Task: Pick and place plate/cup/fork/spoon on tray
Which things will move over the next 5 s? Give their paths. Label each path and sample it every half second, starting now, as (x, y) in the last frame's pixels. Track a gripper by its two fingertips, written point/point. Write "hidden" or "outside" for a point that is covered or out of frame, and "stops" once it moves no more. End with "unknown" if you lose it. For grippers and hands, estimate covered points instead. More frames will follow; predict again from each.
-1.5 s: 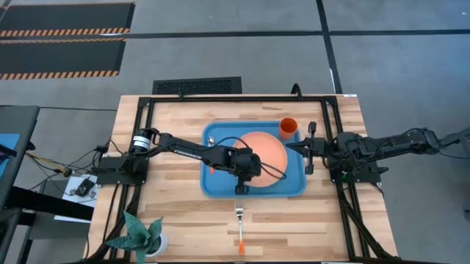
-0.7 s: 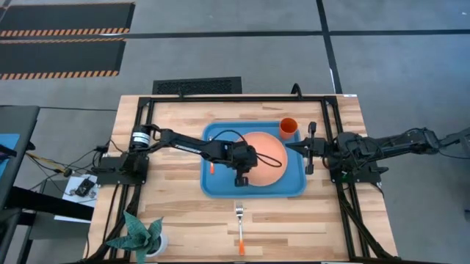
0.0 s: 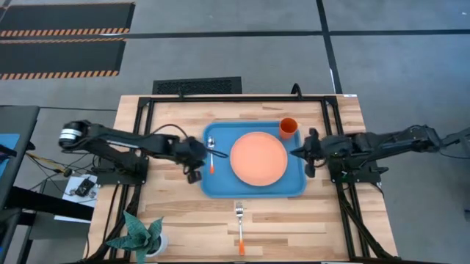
blue tray: (253, 160) (251, 160) (249, 160) (247, 160) (242, 161) stops
peach plate: (258, 159) (257, 159) (255, 159) (253, 159) (248, 160) stops
orange cup: (288, 128) (286, 128) (284, 128) (282, 129) (278, 130) stops
orange-handled spoon: (211, 155) (210, 155) (208, 155) (206, 155) (202, 155) stops
robot's left gripper: (205, 164)/(205, 164) (190, 158)/(190, 158) (189, 155)/(189, 155) (190, 155)/(190, 155) (191, 159)/(191, 159) (192, 161)/(192, 161) (191, 161)/(191, 161) (190, 163)/(190, 163) (190, 164)/(190, 164) (188, 166)/(188, 166) (183, 168)/(183, 168)
robot's right gripper: (290, 153)/(290, 153) (306, 159)/(306, 159) (304, 154)/(304, 154) (295, 157)/(295, 157) (292, 158)/(292, 158) (292, 160)/(292, 160) (292, 163)/(293, 163) (293, 163)/(293, 162) (293, 163)/(293, 162) (291, 161)/(292, 161) (294, 159)/(294, 158)

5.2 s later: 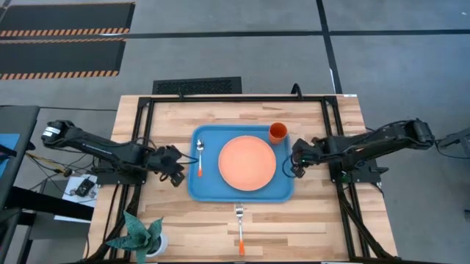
orange-handled fork: (240, 229) (240, 229) (240, 229) (240, 229) (240, 229) (240, 229) (240, 229) (241, 228) (240, 223) (229, 205) (219, 187)
robot's left gripper: (184, 169)/(184, 169) (191, 182)/(191, 182) (199, 210)/(199, 210) (194, 200)/(194, 200) (189, 196)/(189, 196) (186, 199)/(186, 199) (186, 200)/(186, 200) (186, 200)/(186, 200) (186, 200)/(186, 200) (187, 202)/(187, 202) (198, 186)/(199, 194)
robot's right gripper: (297, 160)/(297, 159) (280, 185)/(280, 185) (269, 212)/(269, 212) (256, 231)/(256, 231) (236, 226)/(241, 220) (238, 214)/(245, 209) (235, 211)/(242, 206) (236, 209)/(239, 206) (235, 209)/(235, 209) (232, 202)/(232, 202) (226, 167)/(226, 167)

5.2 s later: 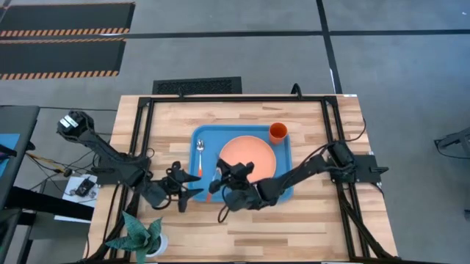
orange-handled fork: (214, 180) (210, 176) (210, 174) (209, 172) (209, 172) (209, 171) (209, 170) (207, 167) (207, 159) stops
robot's left gripper: (201, 179)/(203, 189) (206, 169)/(210, 178) (210, 166)/(213, 173) (211, 169)/(211, 169) (212, 168)/(212, 168) (212, 171)/(212, 171) (211, 173)/(211, 173) (210, 170)/(210, 170) (208, 156)/(208, 156) stops
robot's right gripper: (220, 160)/(220, 160) (215, 156)/(215, 156) (215, 156)/(215, 156) (215, 156)/(215, 156) (215, 158)/(221, 154) (251, 162)/(252, 161) (254, 172)/(254, 172) (250, 166)/(250, 166) (249, 152)/(249, 152) (249, 147)/(249, 147) (249, 148)/(249, 147)

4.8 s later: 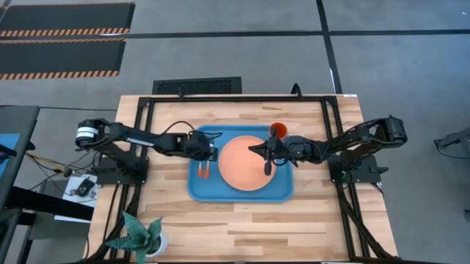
robot's left gripper: (210, 154)/(210, 154) (209, 155)/(209, 155) (208, 154)/(209, 154) (208, 156)/(209, 156) (206, 158)/(207, 158) (204, 157)/(206, 157) (200, 150)/(205, 152) (200, 145)/(204, 148) (210, 148)/(211, 149) (205, 153)/(205, 153) (203, 160)/(203, 160)

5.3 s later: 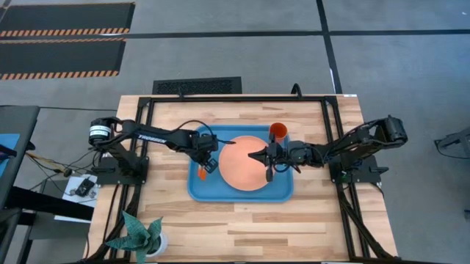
robot's left gripper: (207, 160)/(207, 160) (204, 159)/(204, 159) (204, 162)/(204, 162) (207, 163)/(207, 163) (209, 163)/(209, 163) (209, 163)/(209, 163) (209, 165)/(209, 165) (212, 164)/(212, 164) (215, 158)/(215, 158) (221, 154)/(221, 154) (206, 154)/(206, 154)

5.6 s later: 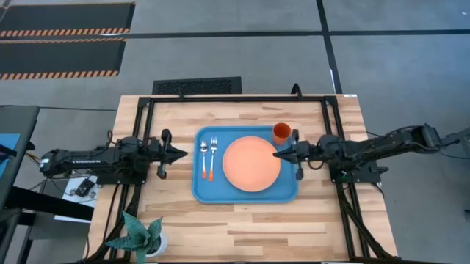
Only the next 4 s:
robot's right gripper: (272, 155)/(272, 155) (286, 150)/(286, 150) (290, 146)/(290, 146) (289, 149)/(289, 147) stops

